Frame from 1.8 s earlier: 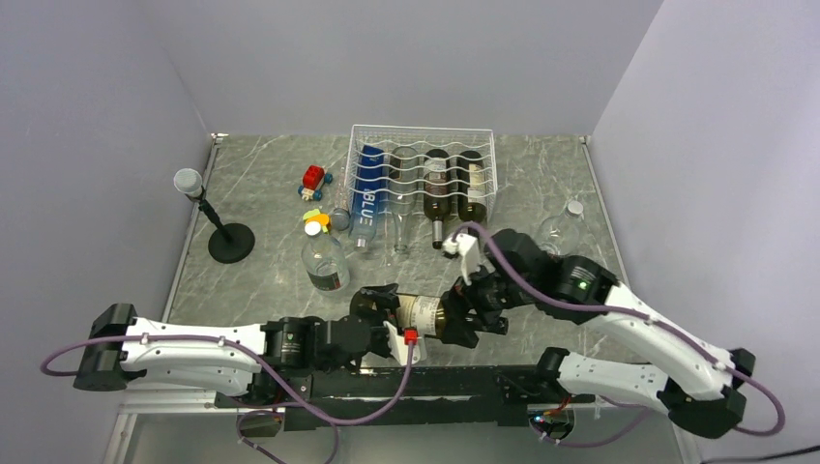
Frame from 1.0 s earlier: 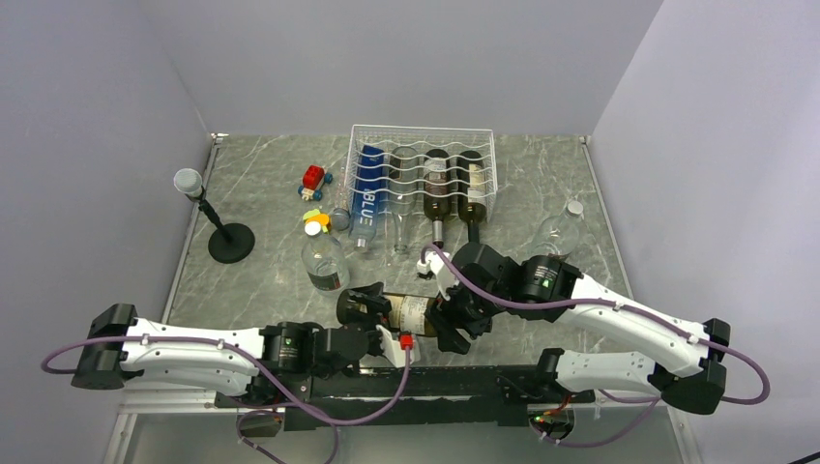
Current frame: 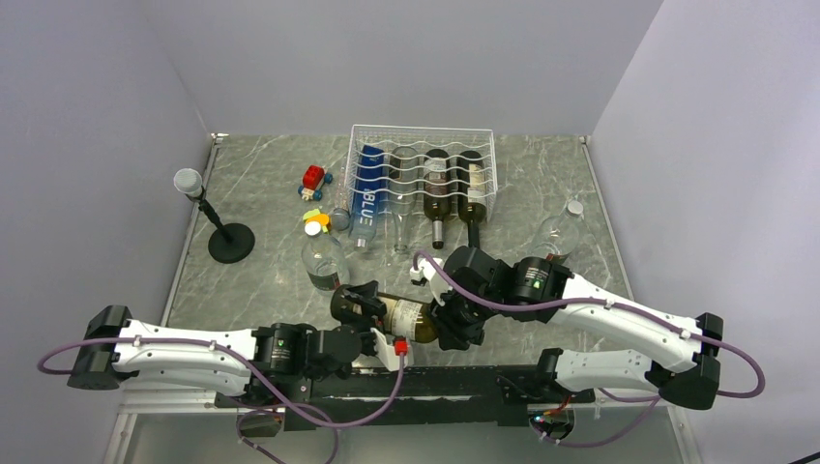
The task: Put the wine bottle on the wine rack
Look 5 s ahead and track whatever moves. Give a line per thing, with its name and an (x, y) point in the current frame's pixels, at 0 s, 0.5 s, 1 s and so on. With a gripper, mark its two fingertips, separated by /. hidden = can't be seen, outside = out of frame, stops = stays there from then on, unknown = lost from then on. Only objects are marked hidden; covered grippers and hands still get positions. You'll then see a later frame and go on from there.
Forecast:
dark wine bottle with cream label: (398, 315) (415, 281) (443, 247) (472, 199) (485, 167) (482, 163) (477, 167) stops
robot's left gripper: (376, 282)/(381, 314) (375, 265)/(393, 299) (370, 259)/(394, 293) (357, 251)/(393, 281) (345, 237)/(388, 262) (335, 241)/(378, 263) (326, 242)/(369, 261) (320, 242)/(364, 260) (285, 234)/(326, 239) (265, 232)/(297, 236) (269, 235)/(302, 241)
robot's right gripper: (442, 345)/(448, 333) (452, 327)/(460, 317) (477, 300)/(489, 292) (494, 243)/(508, 241) (486, 215)/(499, 215) (475, 212)/(487, 213) (471, 206)/(482, 208) (469, 190)/(504, 195) (406, 202)/(439, 184) (316, 257)/(340, 227) (296, 240)/(314, 222)

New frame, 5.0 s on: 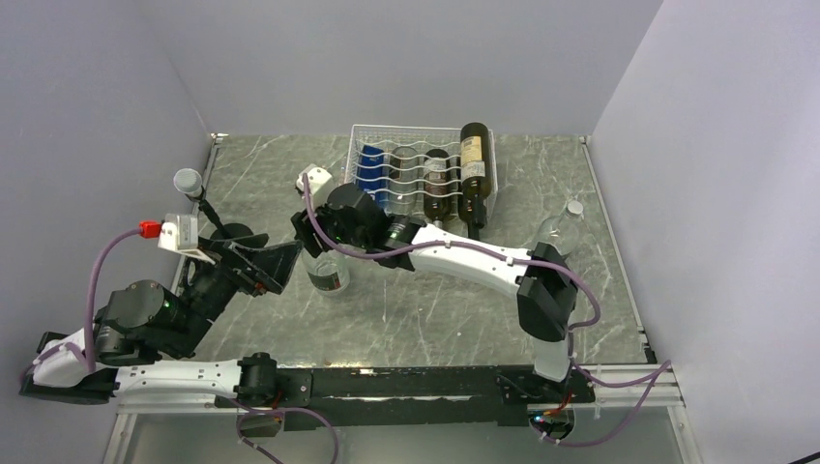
clear bottle with dark label: (324, 261) (325, 263) (363, 267) (403, 291) (417, 305) (419, 315) (419, 314) (423, 310) (430, 305) (426, 297) (414, 288)
robot's left gripper: (269, 235)/(302, 241) (273, 235)/(307, 242) (310, 246)/(346, 259) (369, 284)/(404, 305) (371, 321)/(404, 338) (383, 325)/(415, 340) (384, 322)/(415, 338) (382, 318)/(413, 333) (378, 307)/(411, 320) (378, 295)/(412, 305) (368, 284)/(403, 292)
robot's right gripper: (296, 239)/(314, 221) (310, 239)/(321, 229) (362, 247)/(374, 239) (407, 264)/(419, 257) (428, 281)/(440, 275) (434, 296)/(444, 288) (438, 301)/(448, 293) (440, 305)/(451, 297) (455, 342)/(465, 335) (448, 348)/(458, 342) (435, 337)/(445, 331)

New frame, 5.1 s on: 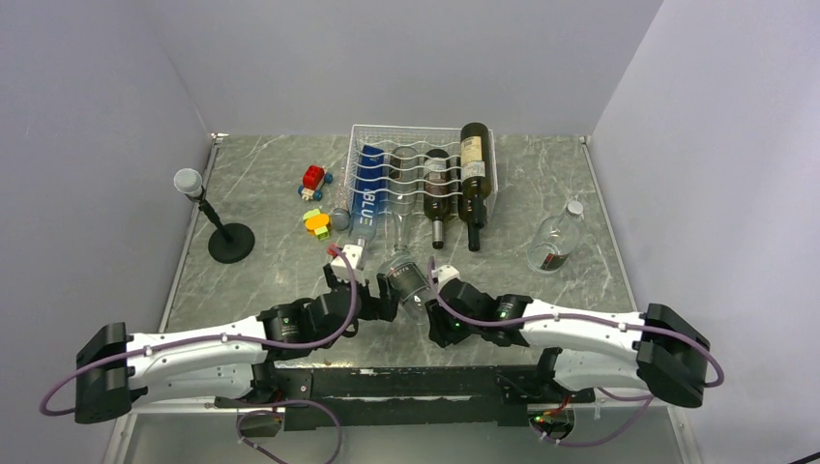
clear bottle with dark label: (411, 286) (407, 287) (405, 283) (410, 281) (416, 278) (422, 256) (433, 198) (441, 156) stops
robot's left gripper: (365, 283)/(400, 290) (347, 278)/(383, 284) (342, 280)/(378, 286) (331, 274)/(367, 278) (323, 273)/(359, 276) (321, 271)/(358, 273) stops
robot's right gripper: (431, 335)/(443, 329) (421, 329)/(440, 318) (417, 321)/(429, 316) (423, 319)/(435, 313) (439, 324)/(451, 317) (436, 313)/(449, 307) (444, 227)/(458, 225) (441, 198)/(454, 198) (434, 187)/(446, 188) (425, 180)/(453, 183) (433, 150)/(469, 153)

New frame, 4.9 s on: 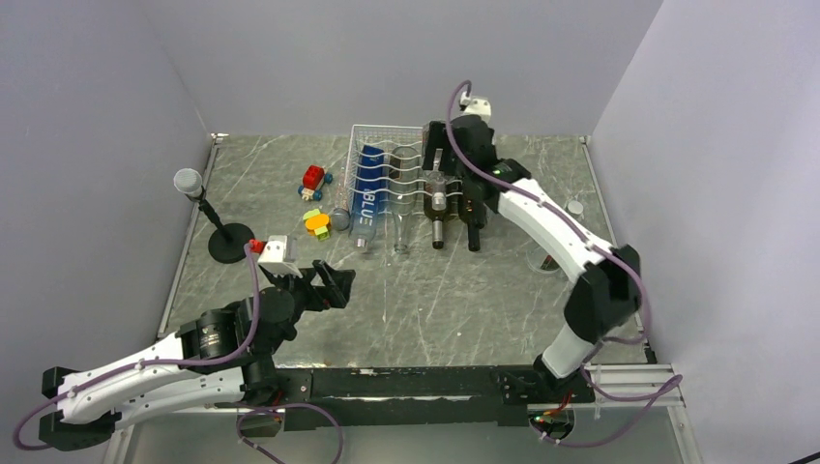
clear bottle with silver cap: (557, 240) (557, 240) (557, 240) (557, 240) (555, 242) (520, 262) (465, 292) (431, 294) (412, 293) (396, 294) (387, 308)
robot's left gripper: (316, 269)/(353, 271) (320, 269)/(356, 272) (326, 269)/(361, 274) (327, 270)/(363, 275) (326, 270)/(361, 275) (336, 278)/(370, 283) (358, 290)/(390, 298) (369, 302)/(398, 308) (362, 303)/(393, 306) (358, 306)/(389, 310) (352, 300)/(383, 303)
robot's right gripper: (429, 155)/(464, 158) (500, 170)/(540, 177) (562, 195)/(602, 212) (564, 210)/(596, 227) (563, 215)/(577, 222) (536, 233)/(550, 238) (489, 266)/(501, 268) (450, 265)/(458, 267) (419, 275)/(427, 270) (410, 282)/(418, 274) (421, 317)/(428, 308)

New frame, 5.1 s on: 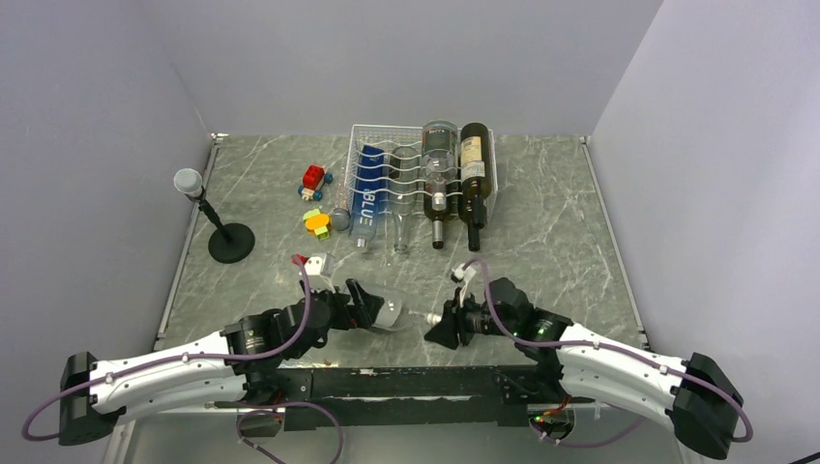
clear bottle with silver cap: (386, 310) (381, 313) (371, 308) (362, 302) (354, 296) (350, 293) (352, 292) (369, 281) (395, 231) (428, 169) (410, 155)
robot's left gripper: (350, 296)/(381, 298) (343, 291)/(376, 293) (324, 275)/(358, 276) (297, 271)/(333, 270) (285, 268)/(320, 266) (279, 268)/(312, 266) (279, 268)/(312, 266) (279, 268)/(312, 266) (282, 265)/(314, 264) (302, 265)/(336, 266) (306, 269)/(339, 270)
robot's right gripper: (425, 335)/(432, 327) (424, 347)/(431, 339) (410, 347)/(419, 337) (402, 343)/(417, 324) (386, 333)/(398, 317) (383, 326)/(390, 316) (386, 325)/(394, 314) (402, 322)/(411, 311) (421, 275)/(433, 268) (428, 214)/(442, 213) (404, 192)/(416, 194)

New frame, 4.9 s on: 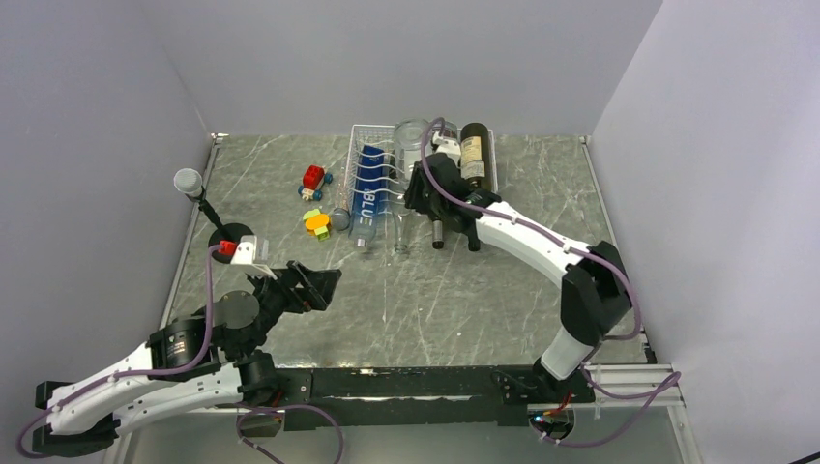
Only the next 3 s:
robot's left gripper: (306, 268)/(339, 270) (305, 270)/(339, 271) (304, 271)/(338, 272) (304, 271)/(337, 272) (303, 269)/(336, 270) (304, 267)/(339, 268) (277, 257)/(311, 256)
robot's right gripper: (408, 194)/(420, 196) (393, 194)/(404, 197) (393, 189)/(404, 193) (385, 176)/(413, 188) (402, 162)/(435, 175) (456, 189)/(495, 198) (517, 222)/(561, 229)

